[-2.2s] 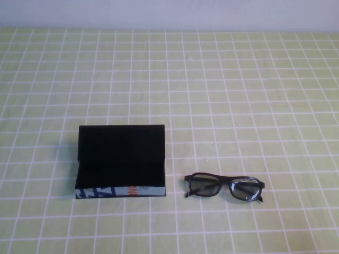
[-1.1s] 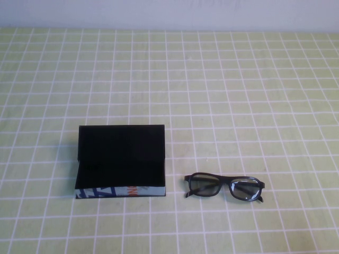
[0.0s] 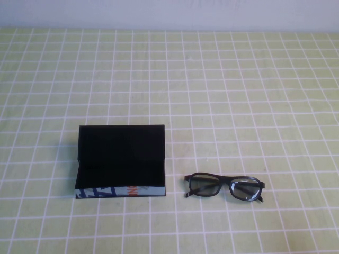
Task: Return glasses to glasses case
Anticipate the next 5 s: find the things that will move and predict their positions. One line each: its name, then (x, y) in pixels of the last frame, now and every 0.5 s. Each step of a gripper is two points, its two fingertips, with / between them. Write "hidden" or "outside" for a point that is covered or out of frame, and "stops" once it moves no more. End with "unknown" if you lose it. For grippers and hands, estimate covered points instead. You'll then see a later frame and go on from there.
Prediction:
black glasses: (225, 187) (225, 187) (225, 187) (225, 187) (225, 187) (225, 187) (225, 186) (225, 184) (228, 185) (174, 158) (128, 169)
robot's right gripper: outside outside outside (316, 221)/(317, 221) (231, 191)/(231, 191) (230, 187)/(231, 169) (225, 187)/(225, 169) (224, 191)/(224, 173) (228, 190)/(228, 186) (180, 157)/(180, 153) (121, 171)/(121, 167)

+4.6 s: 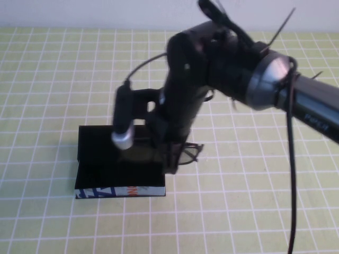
black glasses: (160, 151) (120, 174) (121, 173) (121, 173) (121, 178) (121, 179) stops
robot's left gripper: outside outside outside outside outside outside outside outside outside outside (81, 220)/(81, 220)
robot's right gripper: (160, 155)/(160, 152) (118, 176)/(118, 172) (120, 179)/(120, 175) (120, 175)/(120, 171) (119, 180)/(119, 176) (119, 184)/(119, 172) (130, 145)/(132, 133) (166, 97)/(166, 97) (164, 87)/(164, 87) (162, 87)/(162, 87) (168, 90)/(168, 90)

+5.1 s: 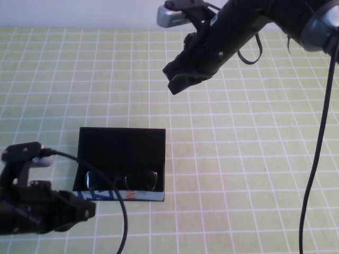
black glasses case: (121, 164) (123, 160) (124, 158) (124, 158) (123, 159) (121, 168) (120, 172) stops
robot's left gripper: (92, 210)/(92, 210) (110, 196)/(110, 196) (113, 193)/(113, 193) (114, 193)/(114, 193) (114, 193)/(114, 193) (113, 195)/(113, 195) (95, 183)/(95, 183) (41, 155)/(41, 155) outside outside outside
robot's right gripper: (174, 88)/(174, 88) (177, 96)/(177, 96) (172, 95)/(172, 95) (170, 128)/(170, 128) (160, 129)/(160, 129) (139, 149)/(139, 149) (138, 167)/(138, 167) (137, 166)/(137, 166) (162, 116)/(162, 116) (273, 191)/(273, 191) outside

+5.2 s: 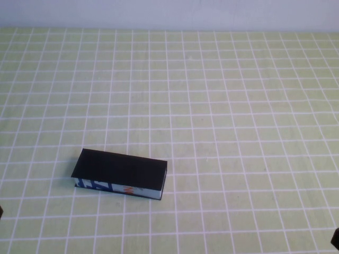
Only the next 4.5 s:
robot's right gripper: outside (334, 236)/(334, 236) outside outside stops

